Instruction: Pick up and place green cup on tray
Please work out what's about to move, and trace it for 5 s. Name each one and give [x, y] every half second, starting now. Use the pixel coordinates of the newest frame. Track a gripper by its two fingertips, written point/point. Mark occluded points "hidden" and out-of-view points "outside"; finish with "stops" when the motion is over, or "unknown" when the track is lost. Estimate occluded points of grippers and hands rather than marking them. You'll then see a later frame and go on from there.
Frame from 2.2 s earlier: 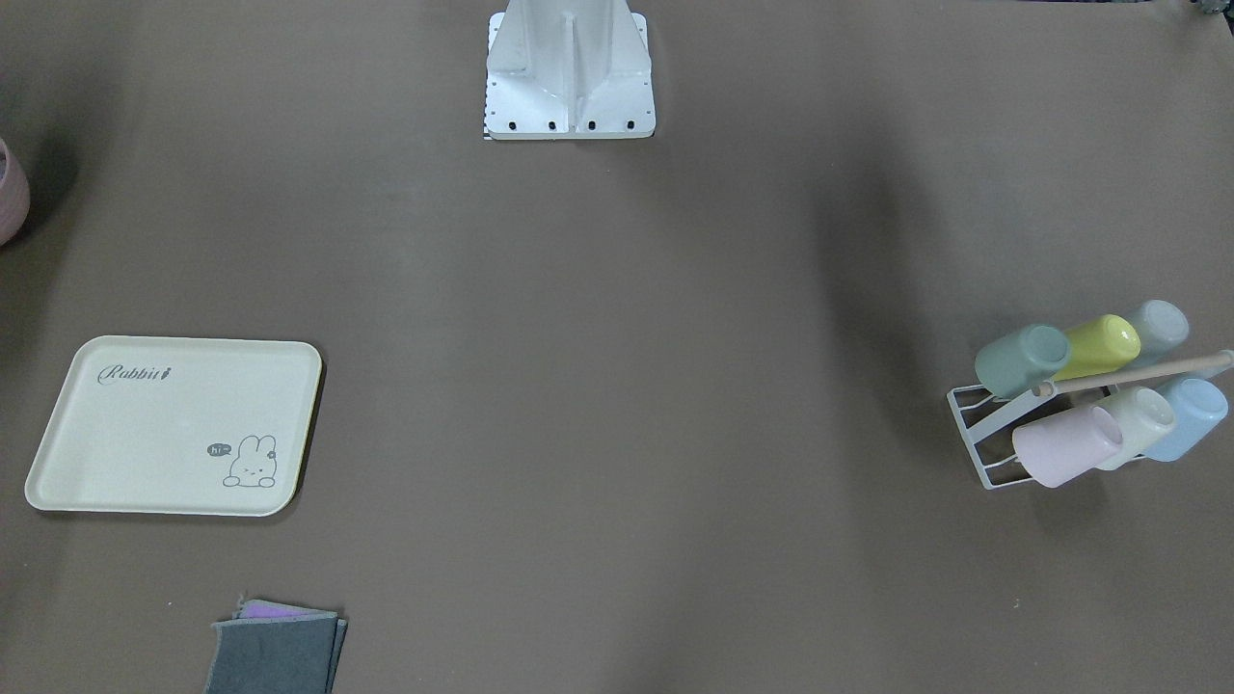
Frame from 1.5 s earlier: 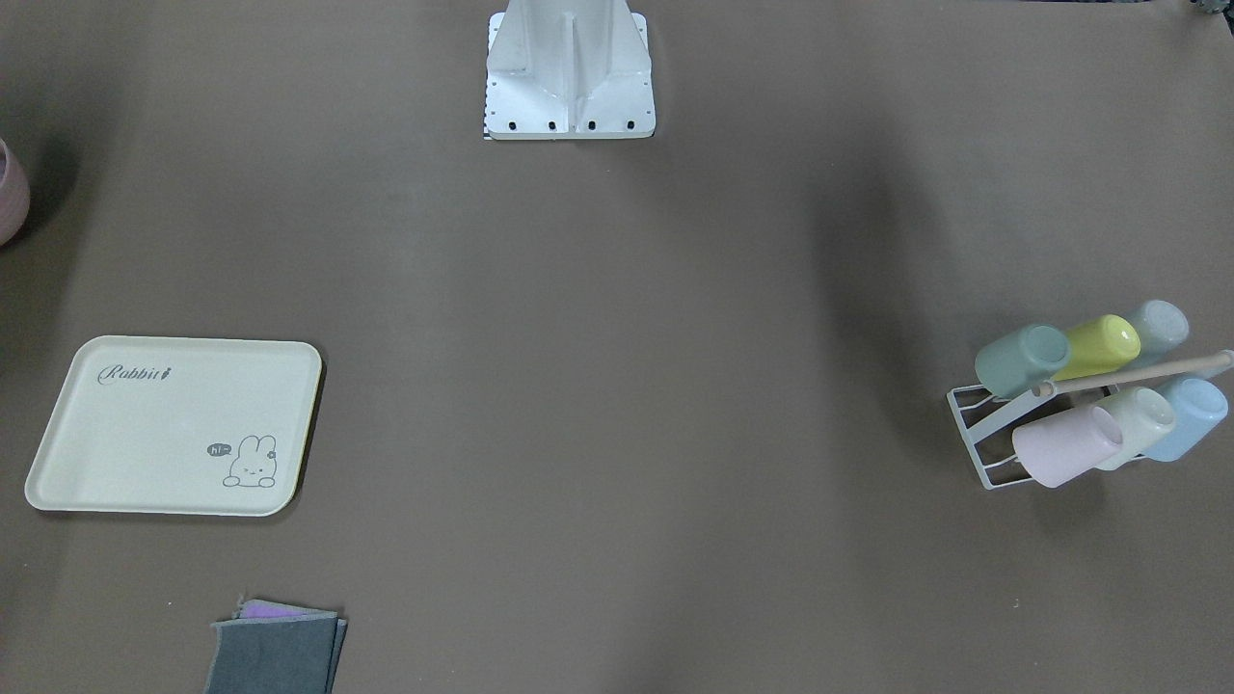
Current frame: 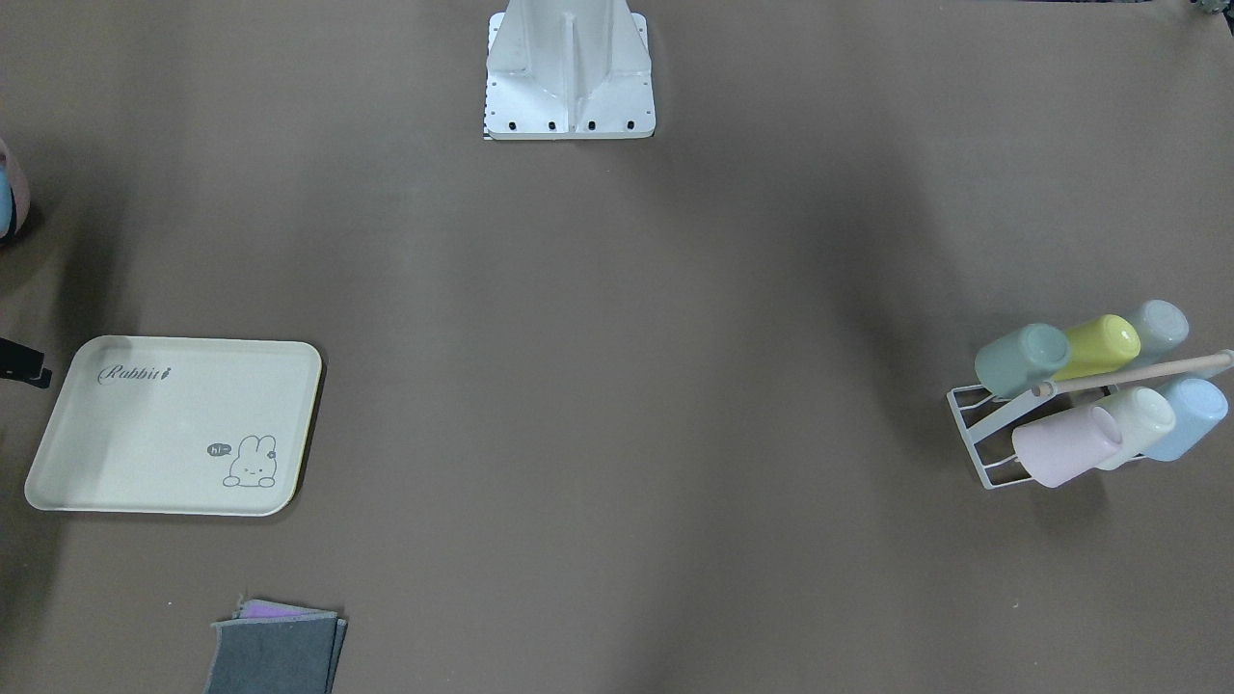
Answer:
white rabbit tray: [175, 426] [175, 426] [175, 426] [173, 425] [169, 424] [169, 418] [184, 399] [200, 380] [284, 366] [417, 348] [535, 327]
robot's left gripper: outside [1232, 160]/[1150, 155] [1097, 145]/[1009, 123] [1033, 158]/[955, 118] [960, 188]/[915, 152] [966, 219]/[961, 190] [962, 289]/[991, 263] [962, 306]/[1008, 283] [974, 314]/[1027, 289] [972, 331]/[1025, 305] [986, 347]/[1037, 320]
robot's right gripper: [47, 384]/outside [83, 388]/[9, 390] [85, 390]/[20, 393] [75, 393]/[36, 394] [61, 395]/[51, 396] [60, 395]/[55, 396] [63, 381]/[59, 381] [68, 354]/[64, 355] [132, 346]/[128, 347] [285, 324]/[281, 325] [421, 297]/[417, 298]

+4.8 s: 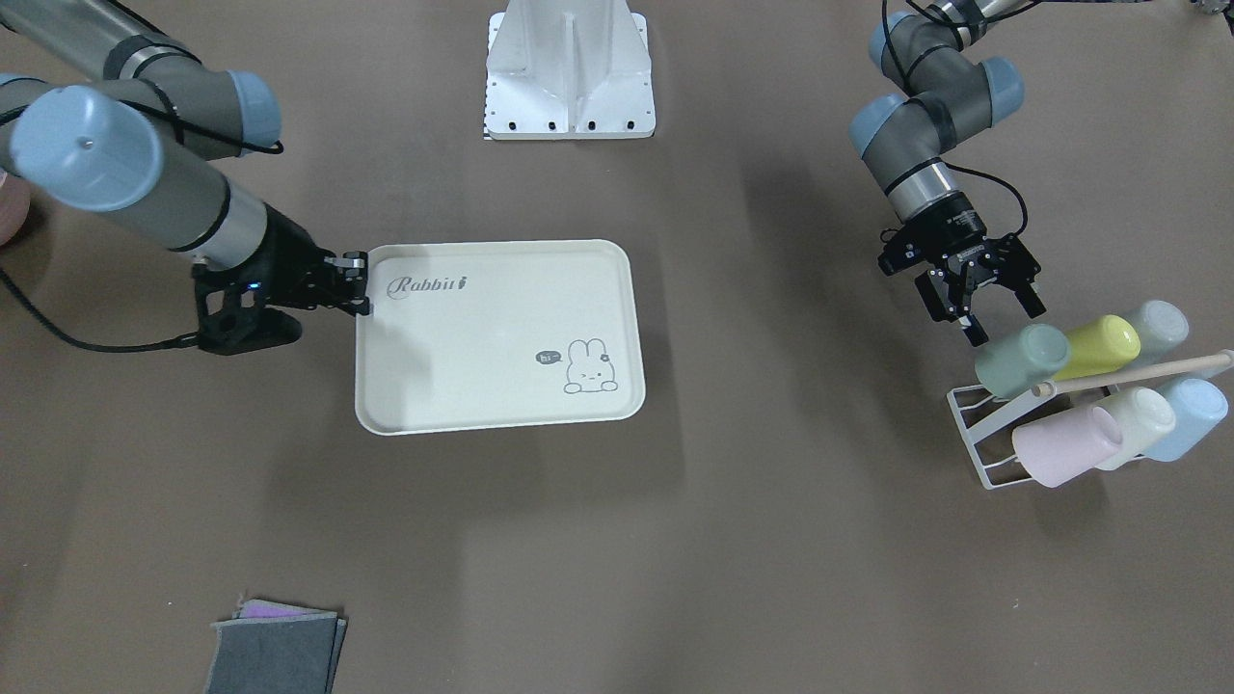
white rabbit tray: [499, 335] [580, 316] [636, 305] [636, 311] stops
green cup: [1022, 359] [1025, 359] [1028, 359] [1030, 359] [1031, 359] [1056, 335] [1088, 305] [1068, 289] [1001, 284] [851, 276] [741, 290]
robot's left gripper: [984, 341]/[1036, 314] [985, 354]/[1035, 326] [1002, 361]/[1052, 331] [997, 368]/[1048, 337] [994, 374]/[1046, 342] [1018, 377]/[1060, 350] [1056, 344]/[1095, 322] [1109, 264]/[1145, 258] [1033, 274]/[1031, 285] [876, 295]/[842, 287] [740, 320]/[704, 294]
robot's right gripper: [367, 309]/[363, 310] [478, 281]/[475, 282] [527, 271]/[523, 271] [528, 277]/[524, 277] [535, 281]/[509, 284] [476, 301]/[411, 317] [271, 290]/[202, 319] [88, 241]/[10, 267] outside outside outside

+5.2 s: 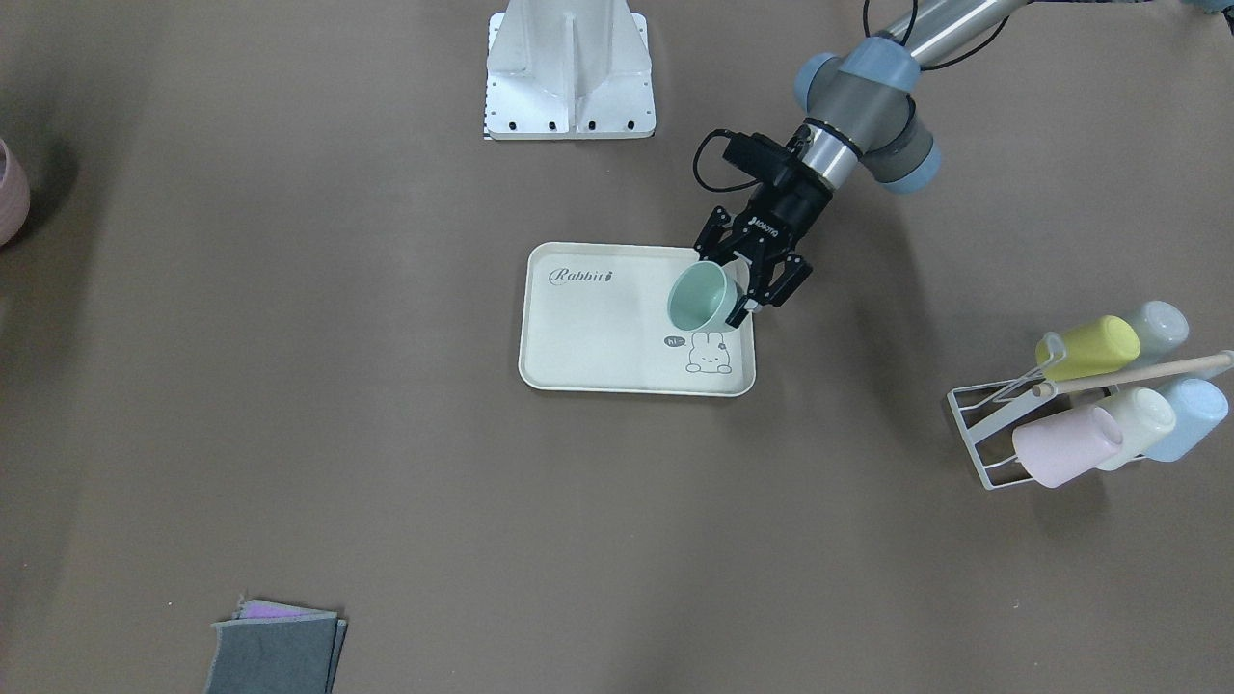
green cup: [706, 299] [668, 295] [631, 291] [609, 290] [607, 292] [610, 296] stops
robot's left gripper: [700, 334]/[665, 304] [650, 324]/[619, 289] [624, 308]/[597, 271] [623, 313]/[595, 276] [623, 316]/[595, 279] [628, 319]/[598, 283] [651, 316]/[613, 270] [684, 290]/[642, 242] [757, 276]/[700, 231] [969, 375]/[882, 338] outside/[1185, 353]

